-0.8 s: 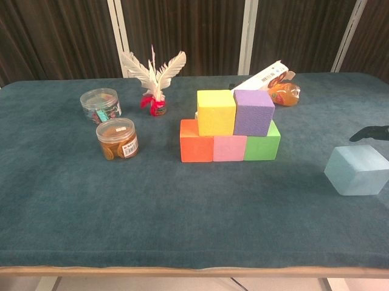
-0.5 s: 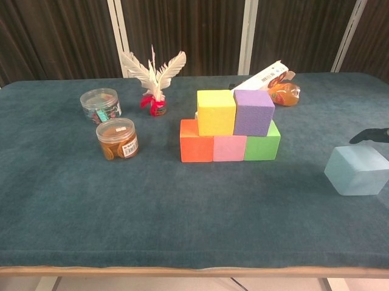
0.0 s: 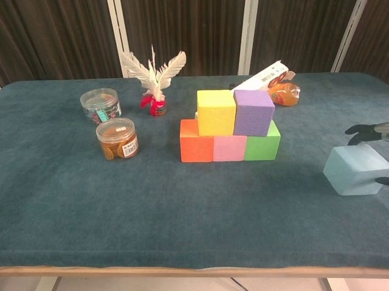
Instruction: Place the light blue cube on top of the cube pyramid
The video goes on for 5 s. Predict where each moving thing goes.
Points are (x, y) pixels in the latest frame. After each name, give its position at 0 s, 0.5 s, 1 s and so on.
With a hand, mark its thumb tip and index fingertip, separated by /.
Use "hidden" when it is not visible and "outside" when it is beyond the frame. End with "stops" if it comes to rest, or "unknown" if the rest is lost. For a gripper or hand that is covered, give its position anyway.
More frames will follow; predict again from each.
light blue cube: (357, 170) (353, 117) (322, 63) (272, 48) (248, 62) (245, 72) (245, 76) (243, 78) stops
black and silver robot hand: (375, 180)/(346, 148) (372, 128)/(342, 92) (339, 73)/(317, 37) (285, 54)/(273, 25) (259, 67)/(249, 41) (256, 76)/(245, 50) (255, 81)/(244, 54) (254, 82)/(242, 56) (253, 83)/(241, 56) stops

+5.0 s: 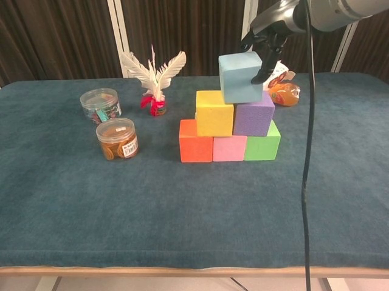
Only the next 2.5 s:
black and silver robot hand: (250, 82)/(241, 53) (250, 84)/(240, 53) (249, 84)/(236, 53) (260, 80)/(240, 46) (346, 78)/(317, 17) outside

